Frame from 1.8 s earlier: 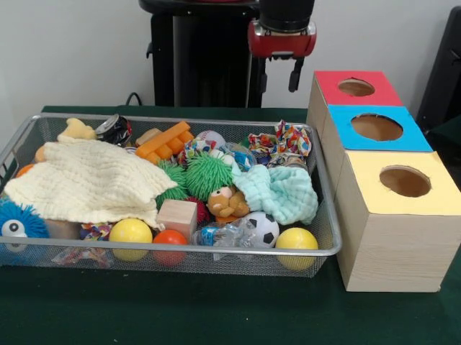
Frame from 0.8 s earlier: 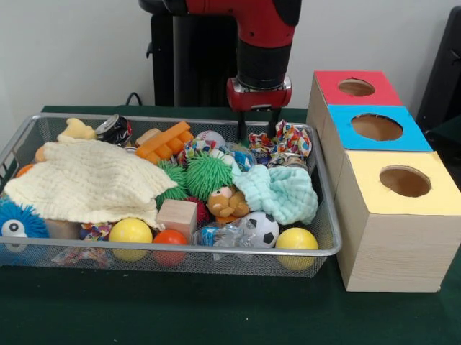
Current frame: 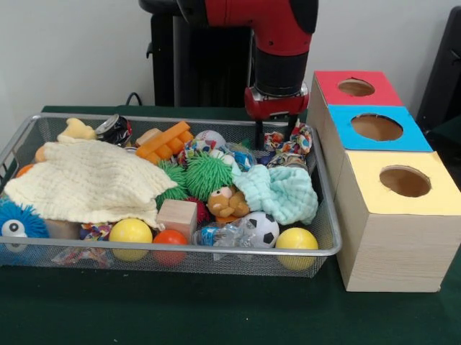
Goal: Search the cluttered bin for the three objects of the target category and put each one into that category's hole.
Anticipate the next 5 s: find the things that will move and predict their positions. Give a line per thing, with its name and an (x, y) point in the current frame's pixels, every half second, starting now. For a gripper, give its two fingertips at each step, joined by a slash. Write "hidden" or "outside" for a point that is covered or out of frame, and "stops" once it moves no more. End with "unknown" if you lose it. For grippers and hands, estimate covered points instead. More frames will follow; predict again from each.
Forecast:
crumpled colorful paper: (289, 141) (290, 139) (294, 136) (303, 123) (322, 91) (366, 68) (414, 74) (423, 123) (419, 164) (411, 173) (406, 176)
gripper: (282, 145)/(262, 149) (281, 144)/(281, 144) (285, 142)/(285, 142) (296, 117)/(296, 117) (317, 64)/(317, 64) (352, 35)/(352, 35) (402, 41)/(402, 41) (419, 96)/(419, 96) (404, 137)/(404, 137) (399, 157)/(399, 157) (393, 175)/(393, 175)

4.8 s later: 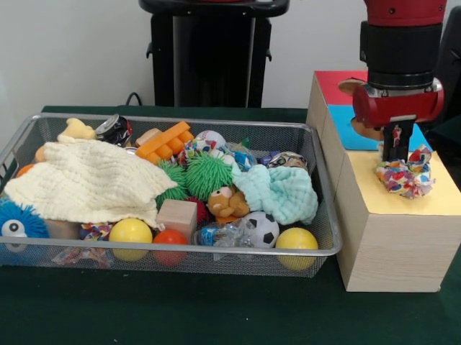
crumpled colorful paper: (407, 175) (407, 177) (407, 180) (408, 183) (408, 183) (407, 183) (407, 183) (406, 183) (410, 182) (406, 191) hidden
gripper: (394, 168)/(394, 168) (391, 185)/(391, 185) (389, 195)/(389, 195) (389, 208)/(389, 208) (389, 214)/(389, 214) (405, 216)/(386, 218) (395, 218)/(386, 219) (386, 219)/(386, 219) (387, 205)/(387, 205) (392, 163)/(392, 163) (386, 146)/(386, 146)

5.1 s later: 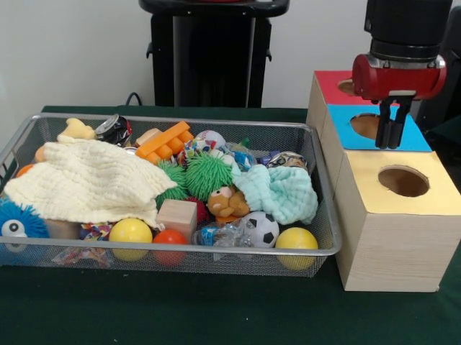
gripper: (385, 146)/(385, 146) (374, 142)/(374, 142) (321, 123)/(321, 123) (243, 123)/(243, 123) (182, 150)/(182, 150) (161, 182)/(151, 181) (187, 177)/(154, 174) (201, 138)/(169, 135) (208, 128)/(178, 126) (214, 133)/(187, 132) (209, 145)/(184, 145)

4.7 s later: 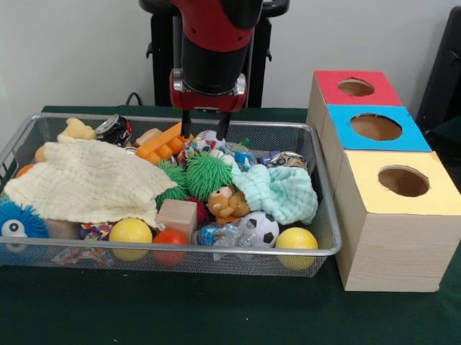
crumpled colorful paper: (200, 152) (200, 153) (199, 155) (201, 154) (204, 150) (222, 137) (266, 110) (314, 91) (357, 103) (393, 146) (396, 168)
gripper: (213, 137)/(187, 136) (209, 148)/(184, 148) (208, 152)/(185, 153) (212, 154)/(196, 155) (206, 154)/(206, 154) (216, 137)/(216, 137) (260, 87)/(260, 87) (308, 61)/(308, 61) (355, 60)/(355, 60) (394, 107)/(394, 107) (397, 142)/(397, 142)

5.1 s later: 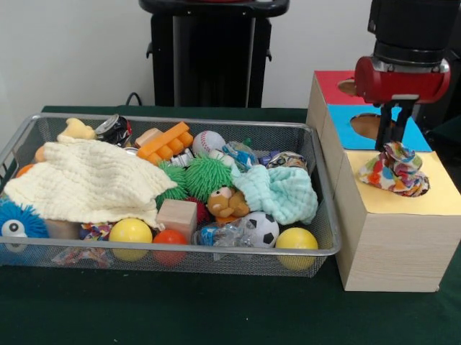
crumpled colorful paper: (395, 171) (390, 169) (394, 171) (400, 172) (401, 174) (409, 175) stops
gripper: (370, 157)/(370, 157) (370, 162)/(370, 162) (379, 161)/(379, 161) (381, 167)/(381, 167) (401, 170)/(382, 170) (412, 169)/(382, 169) (423, 148)/(393, 149) (421, 98)/(391, 98) (391, 85)/(358, 84) (301, 106)/(267, 101) (260, 115)/(227, 109)

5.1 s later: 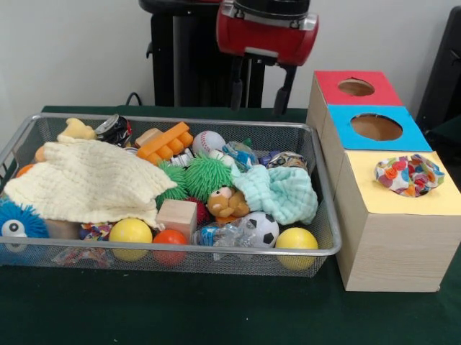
gripper: (271, 113)/(238, 107) (264, 115)/(230, 109) (240, 152)/(205, 147) (173, 217)/(138, 212) (149, 245)/(112, 241) (127, 252)/(90, 249) (117, 245)/(81, 244) (119, 234)/(84, 234) (114, 234)/(79, 233) (108, 240)/(75, 240) (106, 244)/(73, 243)

